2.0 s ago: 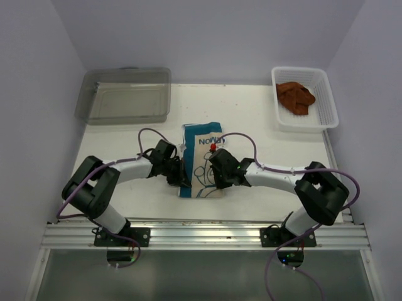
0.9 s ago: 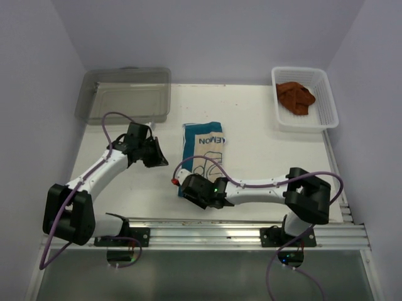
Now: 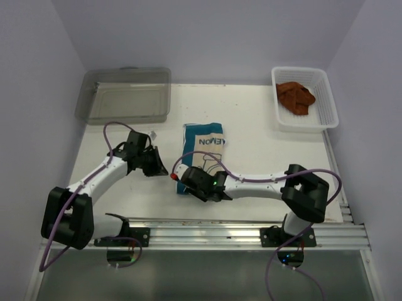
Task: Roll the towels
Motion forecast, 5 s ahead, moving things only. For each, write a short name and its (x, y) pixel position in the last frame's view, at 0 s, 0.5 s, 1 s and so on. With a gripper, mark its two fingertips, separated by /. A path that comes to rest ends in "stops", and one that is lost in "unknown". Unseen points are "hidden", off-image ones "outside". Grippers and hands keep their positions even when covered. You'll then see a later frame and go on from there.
teal and beige printed towel: (201, 159) (200, 158) (200, 158) (200, 157) (200, 155) (200, 153) (200, 152) (201, 152) (201, 151) (201, 152) (203, 156)
robot's left gripper: (167, 173)/(167, 173) (169, 177)/(169, 177) (171, 180)/(171, 180) (174, 183)/(174, 183) (176, 180)/(176, 180) (178, 175)/(178, 175) (180, 174)/(180, 174) (182, 174)/(182, 174) (181, 174)/(181, 174) (180, 173)/(180, 173) (178, 172)/(178, 172)
robot's right gripper: (201, 191)/(201, 191) (197, 185)/(198, 185) (197, 187)/(198, 186) (196, 185)/(196, 185) (195, 180)/(195, 180) (196, 178)/(196, 178) (196, 177)/(196, 177) (198, 178)/(202, 174) (199, 183)/(207, 173) (202, 181)/(205, 177) (200, 184)/(200, 184)

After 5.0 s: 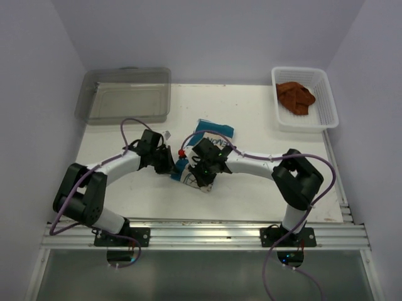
robot's right gripper: (200, 185)/(200, 185) (199, 185)/(199, 185) (199, 187)/(199, 187) (198, 186)/(199, 186) (199, 186)/(199, 186) (202, 181)/(208, 179) (201, 189)/(211, 178) (197, 190)/(206, 178) (195, 188)/(198, 184) (193, 187)/(194, 187) (192, 187)/(192, 187)

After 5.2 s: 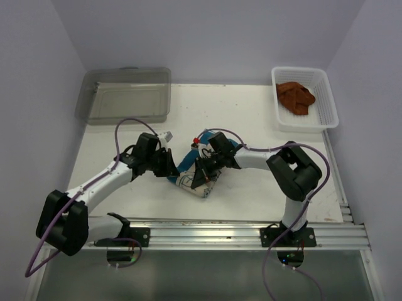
robot's right gripper: (192, 188)/(192, 188) (192, 189)/(193, 189) (195, 188)/(197, 187) (210, 180)/(212, 179) (201, 188)/(201, 188) (206, 188)/(206, 188) (207, 186)/(207, 186) (198, 192)/(201, 187) (197, 197)/(202, 187) (199, 193)/(203, 187) (200, 190)/(200, 189)

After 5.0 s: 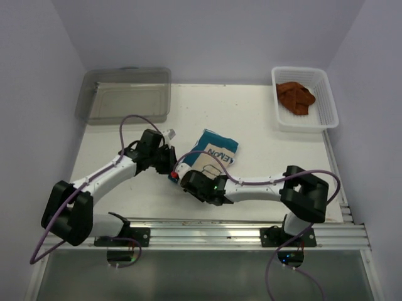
teal and beige printed towel: (204, 164) (200, 171) stops
robot's left gripper: (180, 173)/(182, 173) (178, 169)/(180, 169) (174, 179)/(176, 179) (175, 184)/(176, 184) (180, 179)/(180, 178) (183, 177)/(183, 177) stops
robot's right gripper: (199, 189)/(199, 189) (195, 193)/(195, 193) (194, 195)/(194, 195) (193, 195)/(194, 195) (194, 195)/(194, 195) (194, 195)/(194, 195) (198, 187)/(205, 183) (191, 196)/(198, 188) (193, 197)/(198, 188) (191, 202)/(196, 192) (192, 200)/(198, 189)

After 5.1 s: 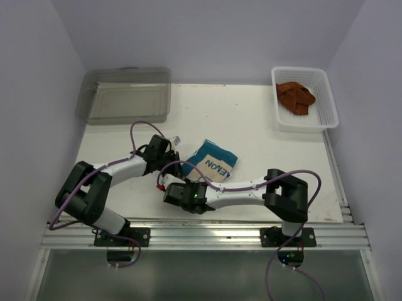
teal and beige printed towel: (203, 171) (202, 171) (202, 172) (204, 175) (205, 178) (205, 179) stops
robot's left gripper: (185, 178)/(185, 178) (182, 176)/(186, 176) (176, 162)/(184, 161) (174, 172)/(181, 171) (184, 176)/(188, 176) (191, 179)/(193, 179) (192, 178)/(194, 178) (191, 178)/(194, 178) (191, 178)/(194, 178) (189, 178)/(194, 178) (182, 168)/(190, 168)
robot's right gripper: (193, 199)/(198, 189) (198, 191)/(199, 190) (200, 192)/(200, 192) (200, 192)/(200, 192) (200, 191)/(201, 191) (203, 191)/(205, 191) (203, 183)/(210, 179) (198, 200)/(205, 191) (195, 201)/(203, 190) (201, 198)/(202, 197) (204, 194)/(204, 194)

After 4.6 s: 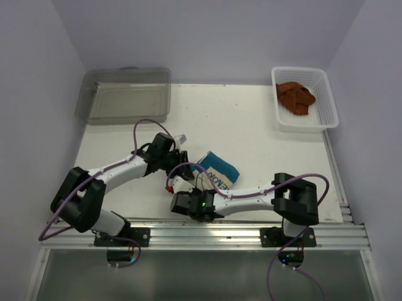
teal and beige printed towel: (207, 179) (208, 180) (204, 186) (204, 186) (204, 186) (204, 186) (204, 186) (203, 186) (202, 186) (196, 187) (191, 189)
robot's left gripper: (188, 178)/(194, 177) (182, 167)/(190, 166) (182, 175)/(187, 175) (185, 178)/(190, 178) (191, 180)/(195, 180) (192, 180)/(196, 180) (192, 181)/(196, 180) (192, 181)/(196, 180) (179, 167)/(185, 166) (171, 165)/(178, 165) (172, 173)/(178, 172)
robot's right gripper: (202, 197)/(202, 197) (202, 196)/(202, 196) (197, 197)/(197, 197) (199, 197)/(199, 197) (200, 196)/(201, 197) (196, 194)/(205, 187) (191, 208)/(201, 195) (196, 206)/(200, 200) (197, 200)/(197, 200) (188, 199)/(189, 199) (192, 200)/(193, 200)

